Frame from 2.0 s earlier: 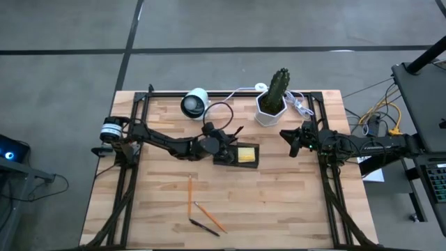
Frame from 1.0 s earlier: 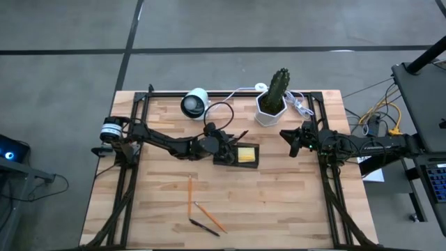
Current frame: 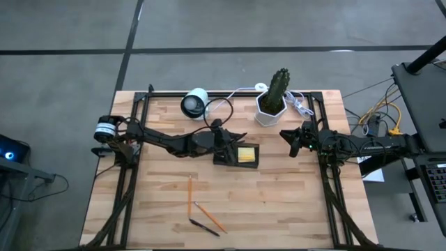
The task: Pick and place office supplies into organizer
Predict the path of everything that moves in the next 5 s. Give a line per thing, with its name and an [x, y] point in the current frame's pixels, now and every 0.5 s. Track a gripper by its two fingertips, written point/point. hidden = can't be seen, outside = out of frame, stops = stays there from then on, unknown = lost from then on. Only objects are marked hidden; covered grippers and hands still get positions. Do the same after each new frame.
robot's left gripper: [243, 135]/[245, 140] [241, 133]/[245, 142] [241, 129]/[246, 141] [241, 128]/[245, 139] [249, 125]/[253, 137] [247, 130]/[250, 142] [244, 131]/[247, 141] [245, 135]/[246, 137] [247, 135]/[247, 136] [251, 133]/[252, 134] [250, 133]/[250, 134]

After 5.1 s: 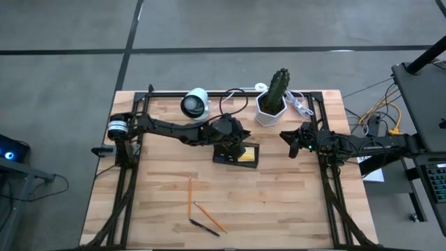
robot's left gripper: [249, 132]/[250, 134] [247, 129]/[248, 130] [242, 132]/[243, 134] [241, 131]/[243, 135] [244, 130]/[245, 138] [233, 163]/[229, 169] [205, 186]/[200, 193] [199, 190]/[192, 196] [195, 189]/[187, 191] stops

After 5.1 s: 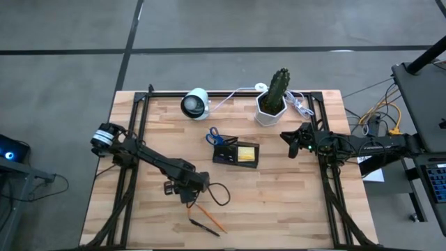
robot's left gripper: [194, 190]/[186, 192] [190, 191]/[189, 192] [192, 190]/[192, 190] [191, 188]/[191, 188] [191, 187]/[191, 187] [192, 184]/[193, 189] [188, 180]/[196, 181] [186, 182]/[195, 182] [189, 183]/[193, 184] [188, 185]/[189, 185] [189, 185]/[189, 185]

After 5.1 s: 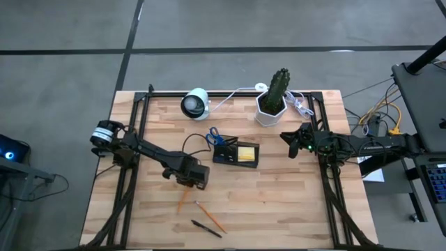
orange pencil: [185, 193] [185, 194] [184, 195] [184, 195] [183, 193] [202, 182] [218, 163] [224, 147] [227, 134] stops
robot's left gripper: [189, 185]/[189, 185] [189, 186]/[189, 186] [191, 186]/[191, 186] [190, 186]/[190, 186] [190, 185]/[190, 185] [206, 173]/[206, 173] [223, 153]/[223, 153] [225, 128]/[225, 128] [229, 117]/[229, 117] [231, 118]/[231, 118] [232, 120]/[232, 120]

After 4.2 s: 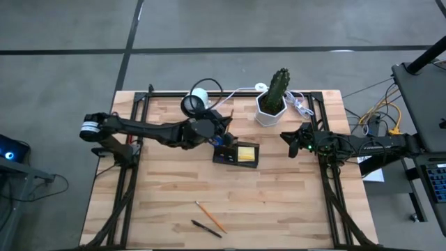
orange pencil: [228, 128] [228, 131] [228, 134] [229, 137] [229, 140] stops
robot's left gripper: [231, 117]/[231, 117] [231, 118]/[231, 118] [233, 124]/[233, 124] [233, 129]/[233, 129] [231, 135]/[231, 135] [235, 148]/[236, 150] [236, 169]/[234, 180] [206, 198]/[201, 210] [199, 215]/[194, 227] [203, 216]/[199, 229] [209, 228]/[205, 241]

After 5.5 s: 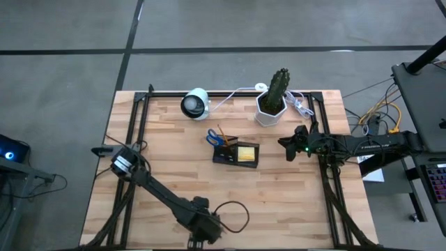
black pen: [206, 229] [206, 229] [206, 229] hidden hidden hidden hidden hidden [235, 159] [243, 140] [245, 137]
robot's left gripper: [203, 223]/[201, 235] [204, 219]/[201, 231] [206, 221]/[202, 234] [206, 223]/[203, 231] [201, 231]/[201, 232] [199, 233]/[199, 233] [204, 219]/[204, 219] [221, 186]/[221, 187] [239, 157]/[239, 157] [241, 135]/[241, 136] [239, 136]/[239, 136]

